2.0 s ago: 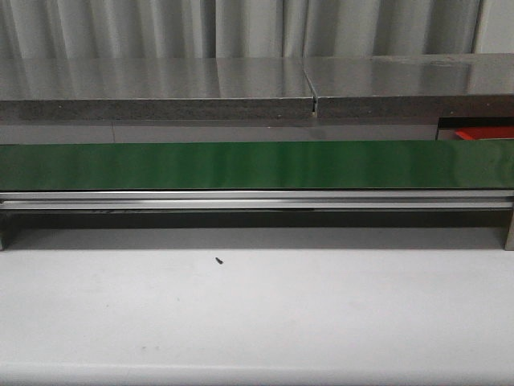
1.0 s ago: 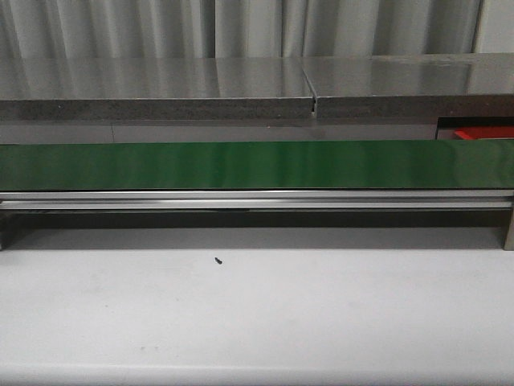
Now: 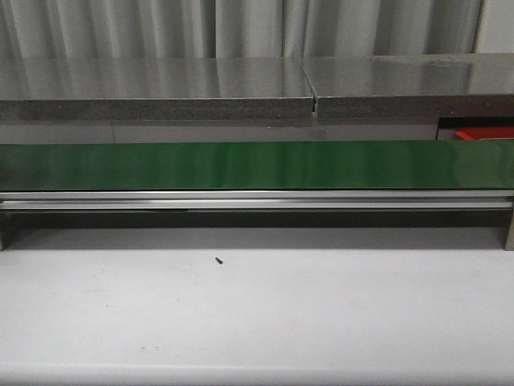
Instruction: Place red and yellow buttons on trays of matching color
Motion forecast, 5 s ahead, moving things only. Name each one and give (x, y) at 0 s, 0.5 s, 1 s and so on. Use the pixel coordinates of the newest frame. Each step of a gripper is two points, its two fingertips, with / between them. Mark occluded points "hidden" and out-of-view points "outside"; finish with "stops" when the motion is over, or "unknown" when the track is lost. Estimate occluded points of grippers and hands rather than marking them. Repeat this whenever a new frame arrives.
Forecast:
red push button: hidden hidden hidden (45, 142) (76, 142) (106, 142) (138, 142) (169, 141) (199, 141) (228, 141) (259, 140)

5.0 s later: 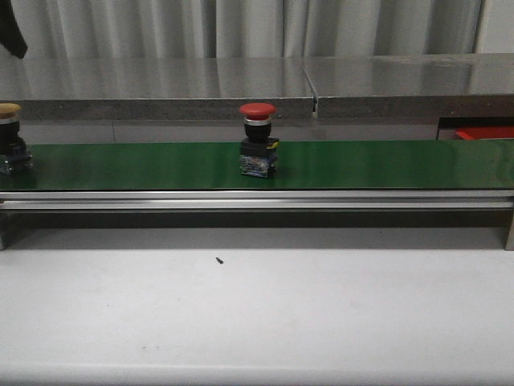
red push button: (259, 140) (290, 140) (322, 140) (354, 140) (386, 139) (418, 138) (451, 138) (487, 133) hidden hidden hidden
yellow push button: (10, 139) (38, 139) (67, 139) (96, 139) (125, 138) (154, 138) (184, 138) (213, 138) (242, 137) (272, 137) (302, 136)
robot's right gripper: outside outside outside outside outside outside (494, 94)/outside (472, 135)/(509, 131) outside outside outside

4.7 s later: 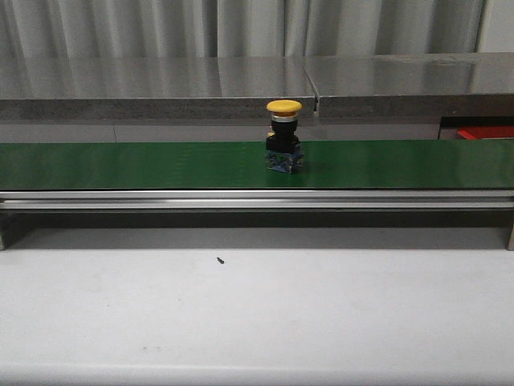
yellow push button: (284, 137) (313, 136) (342, 136) (370, 136) (403, 136) (435, 135) (471, 125) (511, 101) hidden hidden hidden
robot's right gripper: outside outside outside outside outside (474, 123)/outside (452, 133)/(495, 130) outside outside outside outside

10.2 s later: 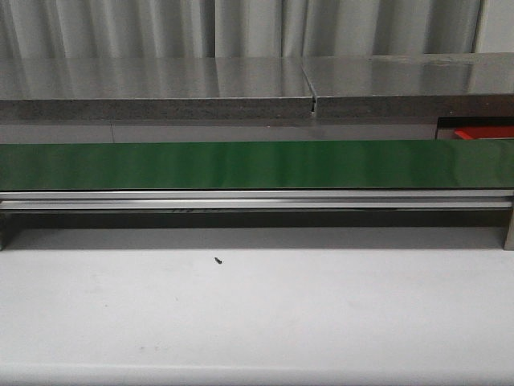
red push button: hidden hidden hidden hidden (1, 158) (8, 149) (23, 138) (51, 138) (80, 138) (113, 138) (145, 137)

